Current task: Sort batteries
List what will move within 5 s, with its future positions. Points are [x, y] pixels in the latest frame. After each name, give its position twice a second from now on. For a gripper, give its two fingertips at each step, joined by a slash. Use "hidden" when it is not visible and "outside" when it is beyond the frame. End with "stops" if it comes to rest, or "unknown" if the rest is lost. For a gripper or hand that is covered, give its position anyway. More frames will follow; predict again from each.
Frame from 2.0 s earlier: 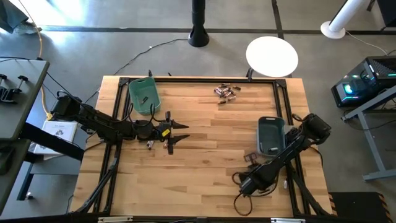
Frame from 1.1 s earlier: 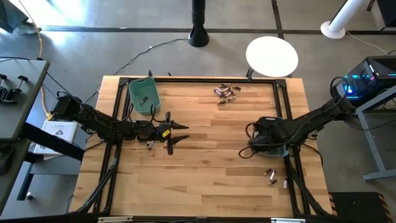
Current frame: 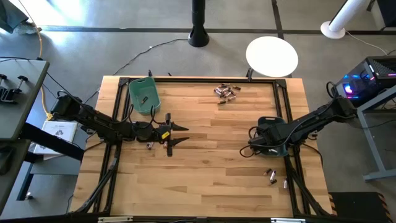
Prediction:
robot's right gripper: [265, 145]/[268, 144] [265, 144]/[268, 143] [267, 137]/[270, 136] [256, 155]/[258, 152] [259, 188]/[261, 185] [267, 198]/[268, 190] [267, 196]/[266, 187] [270, 189]/[269, 180] [270, 185]/[268, 176] [271, 187]/[269, 178] [269, 185]/[268, 182]

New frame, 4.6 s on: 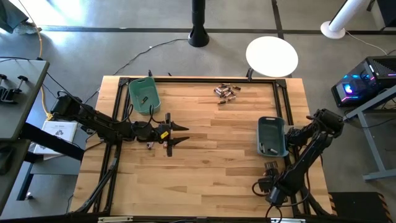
black and copper battery: hidden hidden [236, 168] [218, 164] [198, 160] [194, 159] [195, 155] [196, 154] [197, 148] [185, 123] hidden
robot's left gripper: [189, 130]/[190, 137] [189, 130]/[190, 137] [189, 130]/[190, 137] [189, 135]/[188, 143] [197, 149]/[195, 157] [200, 151]/[198, 159] [200, 151]/[198, 160] [199, 154]/[199, 156] [200, 148]/[200, 150] [188, 124]/[189, 126] [157, 95]/[158, 96]
robot's right gripper: [271, 186]/[269, 178] [268, 184]/[267, 183] [236, 172]/[237, 171] [220, 163]/[220, 162] [195, 161]/[195, 160] [193, 159]/[193, 158] [193, 155]/[193, 154] [193, 155]/[193, 154] [190, 152]/[191, 143] [197, 150]/[199, 140] [197, 163]/[198, 154]

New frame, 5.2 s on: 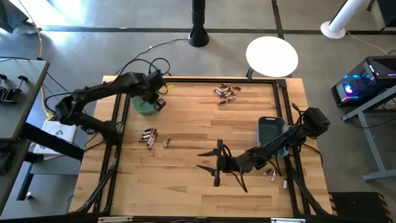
robot's left gripper: [153, 98]/[154, 99] [145, 100]/[146, 101] [145, 104]/[146, 105] [146, 100]/[148, 103] [145, 92]/[149, 96] [146, 83]/[151, 87] [167, 105]/[169, 111] [169, 118]/[170, 125] [171, 123]/[172, 130] stops
robot's right gripper: [197, 165]/[198, 156] [197, 166]/[198, 157] [197, 166]/[197, 157] [197, 166]/[197, 157] [197, 165]/[198, 156] [206, 170]/[208, 161] [211, 157]/[216, 149] [233, 194]/[235, 186] [268, 192]/[274, 188] [276, 184]/[283, 180] [276, 179]/[282, 175]

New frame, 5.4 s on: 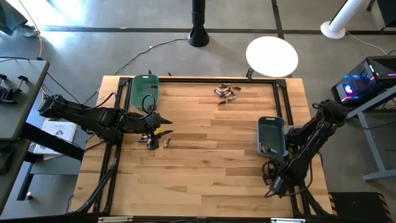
silver and black battery: hidden hidden hidden hidden hidden [214, 159] [212, 155] [209, 151] [208, 140] [207, 120] [206, 99]
robot's left gripper: [172, 123]/[173, 130] [172, 123]/[173, 130] [172, 124]/[173, 131] [179, 125]/[179, 132] [209, 145]/[207, 153] [211, 148]/[209, 156] [211, 148]/[209, 156] [212, 146]/[210, 153] [211, 149]/[211, 151] [209, 132]/[210, 134] [207, 99]/[208, 100]
robot's right gripper: [274, 175]/[281, 173] [272, 176]/[278, 174] [274, 180]/[275, 180] [243, 167]/[243, 166] [221, 161]/[221, 160] [210, 155]/[210, 154] [207, 149]/[208, 148] [206, 150]/[206, 149] [206, 150]/[206, 147] [222, 142]/[226, 133] [236, 132]/[241, 125]

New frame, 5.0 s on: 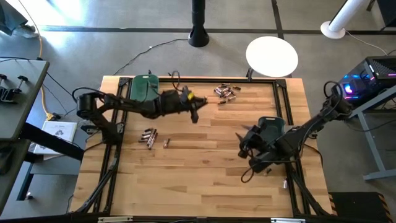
silver and black battery: [206, 99] [202, 81] [202, 89] [204, 103] [206, 117] [208, 125] hidden hidden hidden hidden hidden
robot's left gripper: [207, 99]/[208, 100] [204, 82]/[204, 83] [203, 91]/[204, 92] [208, 110]/[208, 111] [210, 123]/[210, 125] [210, 125]/[210, 127] [210, 123]/[210, 128] stops
robot's right gripper: [236, 132]/[241, 125] [231, 112]/[235, 105] [208, 111]/[209, 104] [205, 124]/[203, 117] [201, 128]/[201, 119] [203, 130]/[204, 124] [207, 127]/[207, 125] [244, 129]/[245, 128] [267, 136]/[268, 135] [263, 133]/[264, 132] [262, 138]/[263, 138]

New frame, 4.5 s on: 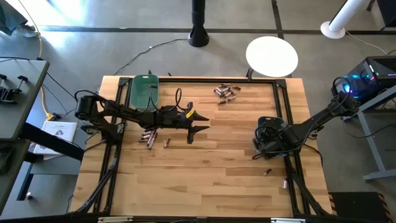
dark blue plastic bin: [272, 136] [269, 136] [265, 135] stops
robot's right gripper: [263, 133]/[264, 132] [262, 138]/[263, 138] [255, 136]/[256, 135] [256, 138]/[257, 138] [256, 141]/[258, 139] [256, 140]/[258, 138] [256, 139]/[261, 135] [251, 169]/[252, 162] [267, 183]/[265, 176] [265, 176]/[262, 170] [264, 173]/[264, 173]

